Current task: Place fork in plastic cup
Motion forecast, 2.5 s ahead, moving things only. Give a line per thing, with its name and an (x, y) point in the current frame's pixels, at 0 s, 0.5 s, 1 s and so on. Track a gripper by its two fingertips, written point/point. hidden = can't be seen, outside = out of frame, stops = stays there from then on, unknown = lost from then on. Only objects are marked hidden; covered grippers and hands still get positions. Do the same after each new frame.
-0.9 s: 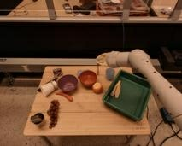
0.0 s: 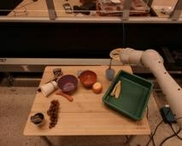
dark fork: (110, 63) (111, 66) (112, 68) (112, 69) stops
robot's right gripper: (112, 54)/(112, 53) (113, 57)/(114, 55) (114, 59)/(114, 58) (114, 61)/(114, 60) (114, 62)/(115, 61) (111, 66)/(117, 57)

